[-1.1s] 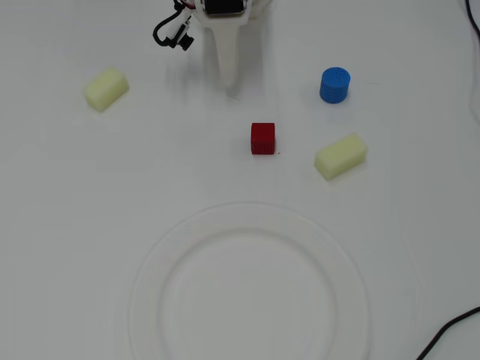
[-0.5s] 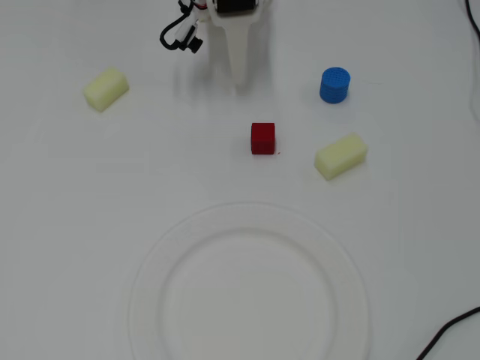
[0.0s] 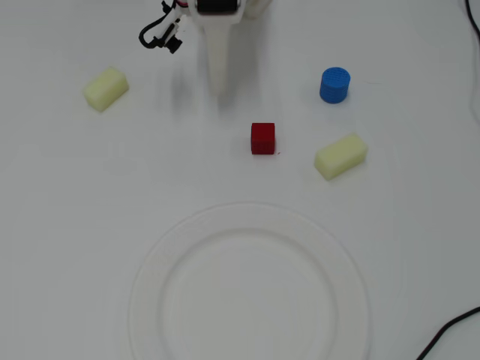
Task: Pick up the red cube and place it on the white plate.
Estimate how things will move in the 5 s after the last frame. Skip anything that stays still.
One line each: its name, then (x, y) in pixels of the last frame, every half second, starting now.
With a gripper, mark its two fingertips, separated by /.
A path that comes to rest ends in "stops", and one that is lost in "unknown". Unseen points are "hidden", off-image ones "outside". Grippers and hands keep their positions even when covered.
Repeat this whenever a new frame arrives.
red cube: (263, 139) (263, 139) (263, 139) (262, 135) (263, 169) (245, 223) (247, 249) (247, 258) stops
gripper: (219, 81)/(219, 82) (261, 68)/(264, 81) (265, 113)/(270, 155) (264, 129)/(265, 133) (263, 173)/(264, 174) (246, 224)/(246, 225) (237, 219)/(237, 243) (228, 131)/(231, 153) (221, 76)/(225, 82) (221, 86)/(221, 96) (223, 80)/(223, 80)

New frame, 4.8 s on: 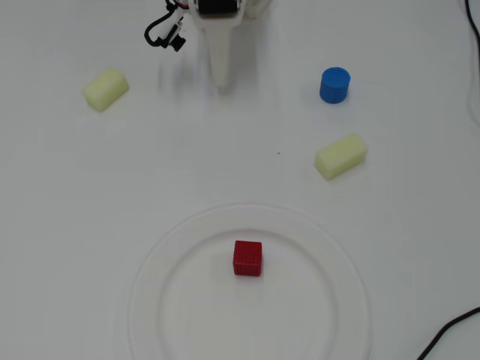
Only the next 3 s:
gripper: (222, 80)/(222, 81) (210, 80)/(210, 80) (222, 80)/(222, 80) (225, 81)/(225, 85) stops

